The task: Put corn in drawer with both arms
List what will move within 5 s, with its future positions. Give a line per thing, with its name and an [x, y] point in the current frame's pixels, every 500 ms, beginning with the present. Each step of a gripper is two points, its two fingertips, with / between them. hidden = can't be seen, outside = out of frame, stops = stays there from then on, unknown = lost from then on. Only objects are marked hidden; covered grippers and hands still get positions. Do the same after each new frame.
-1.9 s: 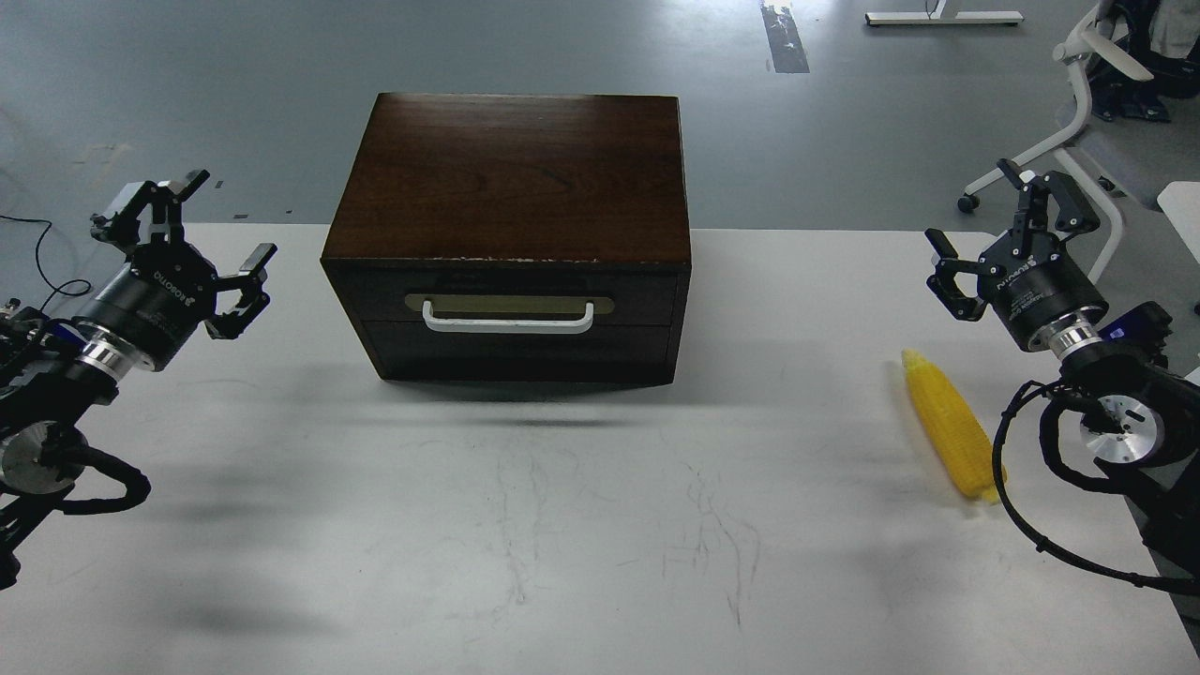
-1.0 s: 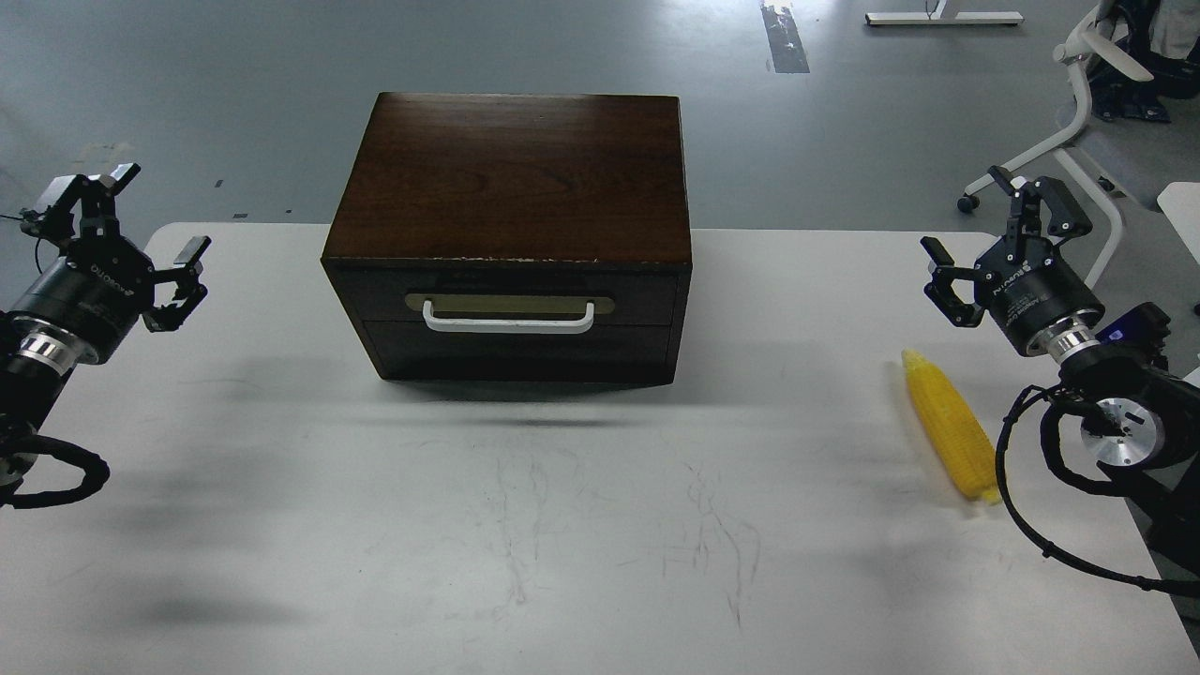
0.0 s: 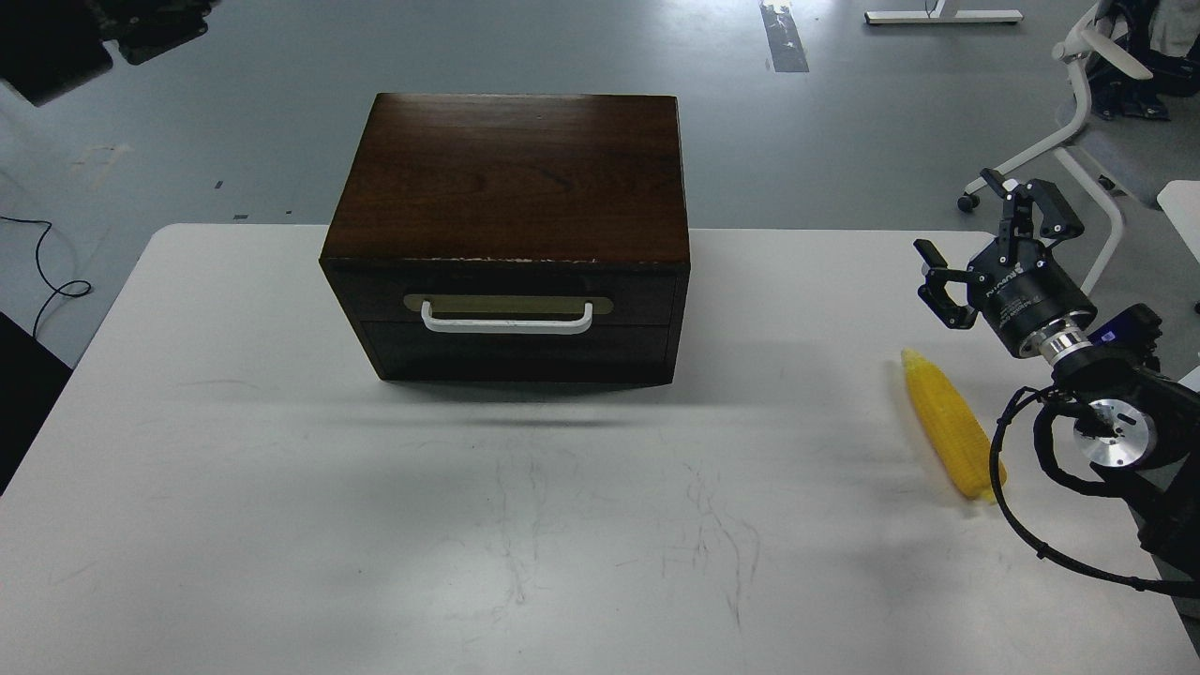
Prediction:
robot's left gripper: outside [479, 182]/[429, 129] [528, 367]/[504, 283] [510, 395]/[491, 315] [501, 386]/[480, 307] [497, 369]/[475, 292] [506, 372]/[483, 297] [508, 377]/[486, 302] [508, 385]/[487, 310] [515, 398]/[495, 322] [529, 433]/[516, 353]

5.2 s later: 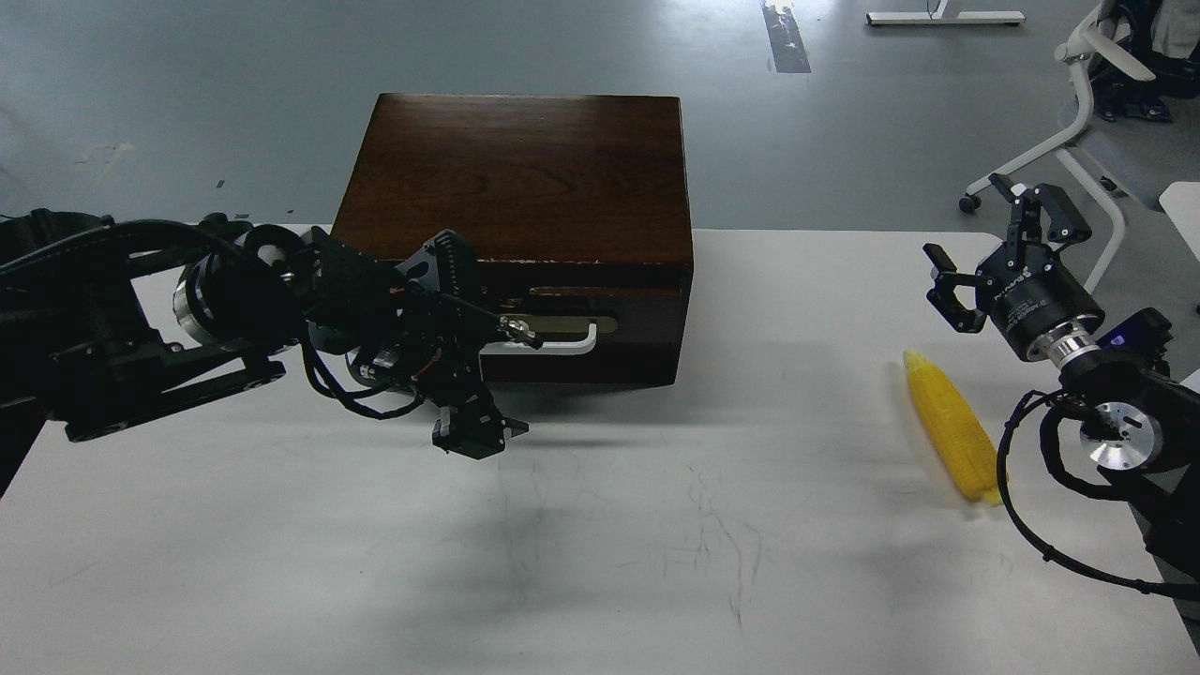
dark wooden drawer with white handle: [506, 313] [504, 330] [503, 339] [502, 346] stops
robot's left gripper: [532, 439]/[521, 358] [531, 456]/[523, 371] [520, 466]/[513, 379] [521, 498]/[520, 405] [509, 503]/[507, 410] [576, 345]/[542, 276] outside [207, 57]/[271, 141] [227, 71]/[292, 152] [227, 61]/[294, 142] [219, 49]/[289, 131]
robot's right gripper: [997, 174]/[932, 238] [995, 178]/[931, 241] [997, 180]/[934, 244] [999, 180]/[935, 243] [1000, 179]/[937, 242] [1000, 175]/[936, 239] [994, 172]/[931, 237] [958, 173]/[916, 244] [945, 325]/[995, 344] [958, 379]/[1017, 382] [921, 414]/[960, 413]

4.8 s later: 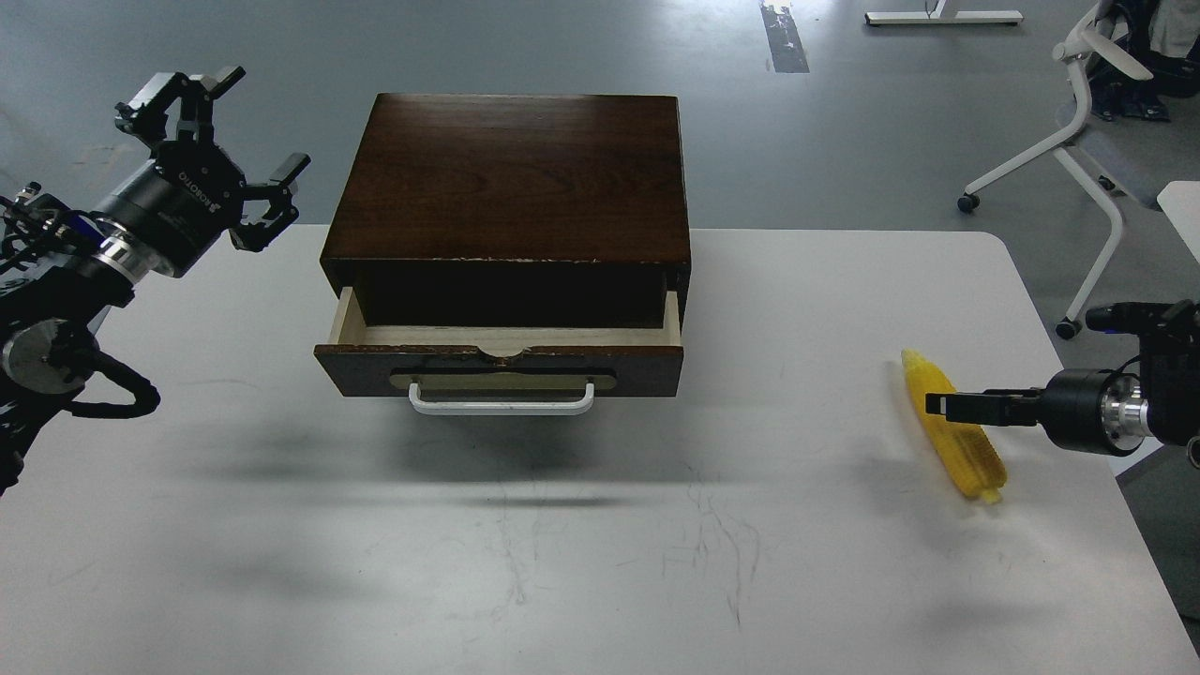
yellow corn cob: [952, 426] [951, 426] [923, 323] [769, 255] [588, 204] [548, 261] [535, 292] [549, 301] [556, 302] [557, 302] [564, 330]
robot's left gripper: [225, 56]/[293, 138] [219, 50]/[289, 132] [214, 44]/[285, 127] [207, 39]/[280, 122] [201, 30]/[275, 115] [175, 14]/[254, 101] [154, 4]/[237, 94] stops
robot's right gripper: [926, 400]/[983, 400] [937, 428]/[942, 428] [923, 362]/[923, 362] [778, 198]/[778, 198] [598, 216]/[598, 216] [550, 291]/[550, 291] [553, 298]/[553, 298] [566, 309]/[566, 307] [572, 329]/[574, 289] [571, 333]/[573, 283] [571, 339]/[574, 277]

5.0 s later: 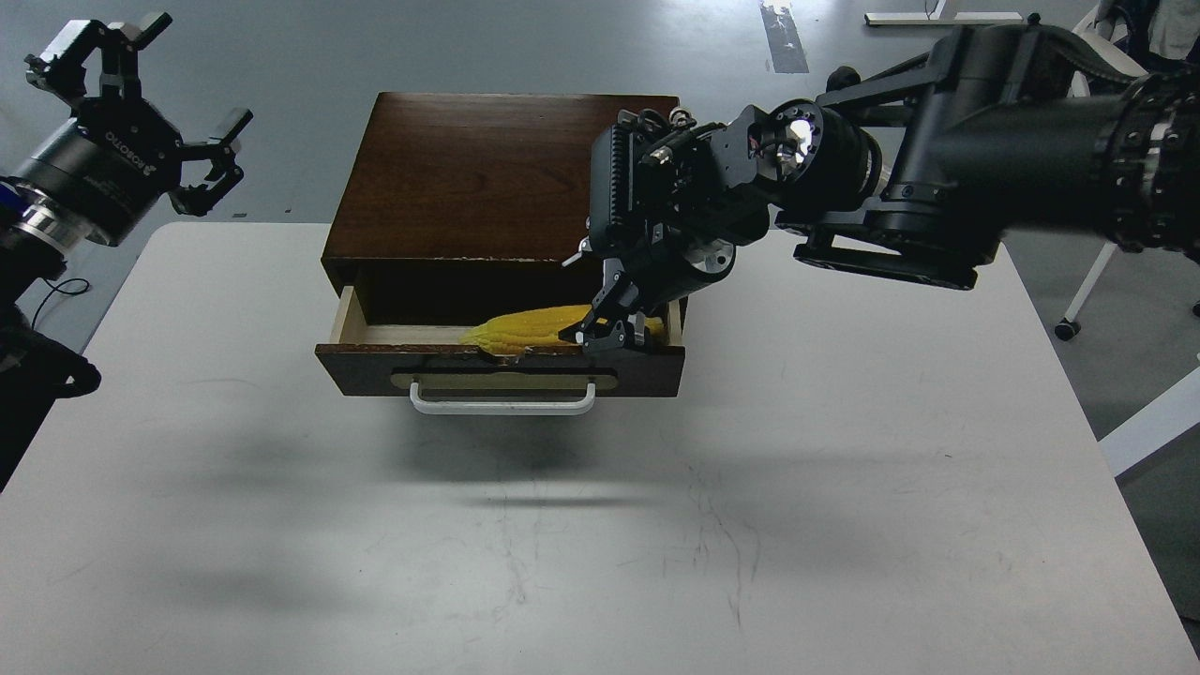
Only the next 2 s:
robot's left gripper: [148, 1]/[232, 91] outside/[230, 90] [150, 5]/[234, 94] [185, 31]/[263, 117] [238, 84]/[307, 163]
robot's right gripper: [571, 339]/[574, 277] [530, 261]/[555, 174] outside/[674, 8] [931, 3]/[887, 90] [989, 168]/[931, 233]

